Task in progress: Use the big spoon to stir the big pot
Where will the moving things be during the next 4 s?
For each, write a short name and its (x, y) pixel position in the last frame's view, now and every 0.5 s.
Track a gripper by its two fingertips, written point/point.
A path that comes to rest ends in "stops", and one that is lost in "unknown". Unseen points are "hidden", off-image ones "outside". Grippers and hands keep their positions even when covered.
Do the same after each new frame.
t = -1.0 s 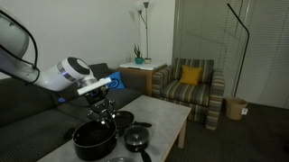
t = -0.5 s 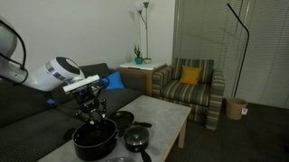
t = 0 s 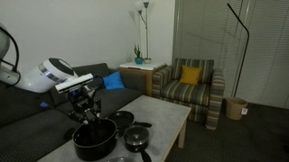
big black spoon: (93, 130) (84, 132) (84, 132) (87, 131) (91, 130) (96, 129) (101, 128) (104, 129) (105, 130)
gripper: (100, 122)/(93, 126) (90, 127)/(83, 131) (88, 127)/(82, 130) (91, 124)/(86, 127) (95, 121)/(90, 124) (104, 119)/(100, 122) (115, 118)/(111, 121) (116, 117)/(111, 119) (113, 107)/(101, 114)

